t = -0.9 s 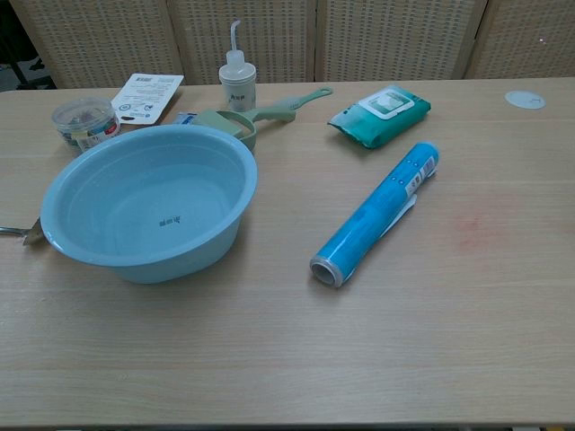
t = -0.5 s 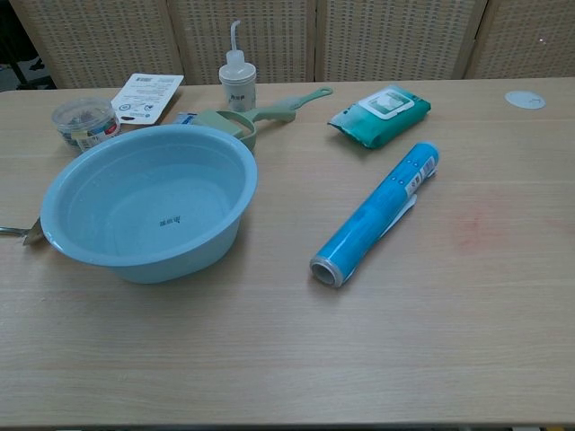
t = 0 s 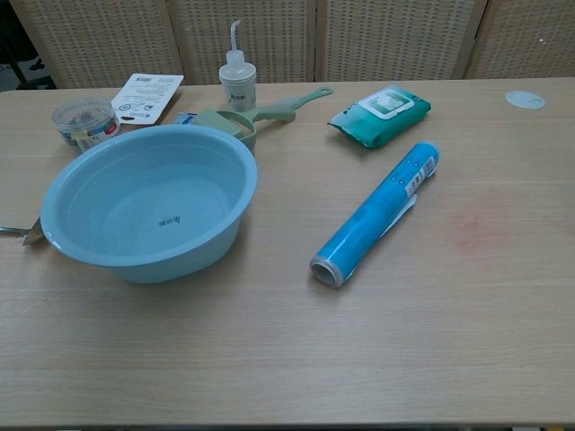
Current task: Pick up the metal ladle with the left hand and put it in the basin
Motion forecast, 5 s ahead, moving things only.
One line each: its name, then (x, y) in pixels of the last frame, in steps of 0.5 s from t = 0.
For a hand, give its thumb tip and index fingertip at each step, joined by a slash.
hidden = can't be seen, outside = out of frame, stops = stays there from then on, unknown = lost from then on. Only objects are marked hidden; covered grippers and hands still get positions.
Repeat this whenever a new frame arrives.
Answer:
metal ladle: (23, 233) (23, 233) (23, 233) (23, 233) (23, 233) (22, 238) (24, 228) hidden (3, 126) (50, 146) (116, 179)

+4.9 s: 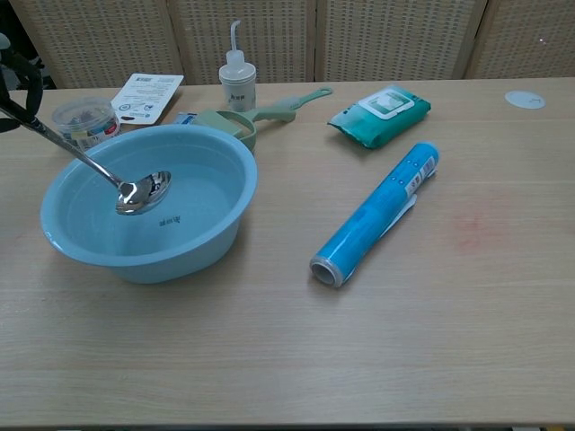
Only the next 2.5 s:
metal ladle: (109, 175) (146, 196) (169, 205) (172, 184) (138, 155) (107, 161)
left robot hand: (31, 120)/(28, 117) (83, 148)/(78, 143) (116, 161)/(111, 155) (116, 131)/(111, 126) (68, 89)/(65, 86) (32, 89)/(32, 83)

